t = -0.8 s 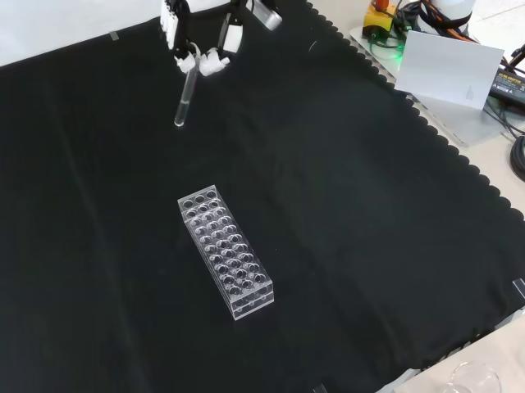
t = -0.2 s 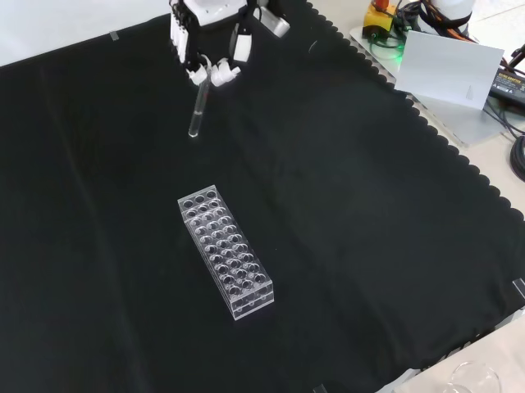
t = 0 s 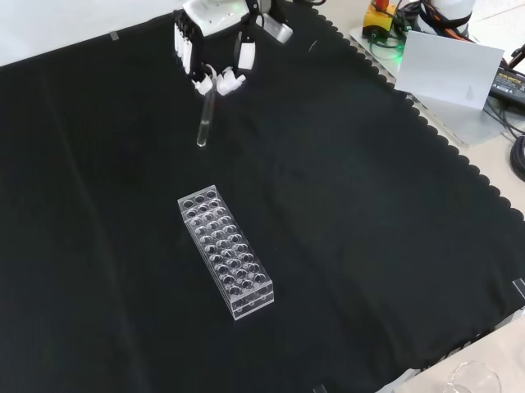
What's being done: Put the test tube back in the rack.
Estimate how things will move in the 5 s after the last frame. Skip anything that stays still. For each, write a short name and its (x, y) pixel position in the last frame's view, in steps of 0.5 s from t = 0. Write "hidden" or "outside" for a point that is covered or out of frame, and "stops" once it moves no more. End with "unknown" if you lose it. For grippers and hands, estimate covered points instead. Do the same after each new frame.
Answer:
clear glass test tube: (208, 112) (212, 126) (212, 139) (213, 152) (217, 158) (219, 164) (217, 165) (216, 167) stops
robot's hand: (218, 83) (221, 97) (221, 111) (220, 125) (224, 130) (225, 137) (219, 138) (222, 142) (220, 144) (217, 140) (219, 144)

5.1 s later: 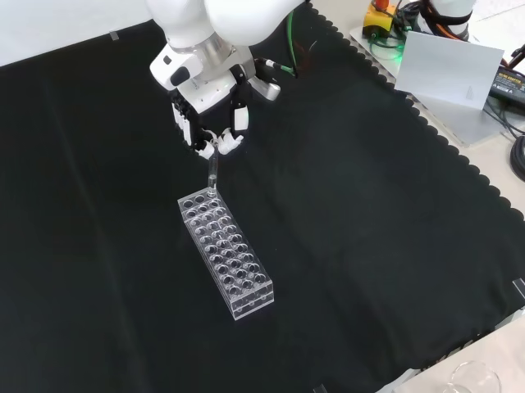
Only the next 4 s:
clear glass test tube: (213, 170) (214, 174) (214, 180) (213, 183) (207, 184) (207, 185) (209, 190) stops
robot's hand: (219, 144) (220, 149) (221, 158) (219, 160) (211, 159) (209, 162) (211, 168) stops

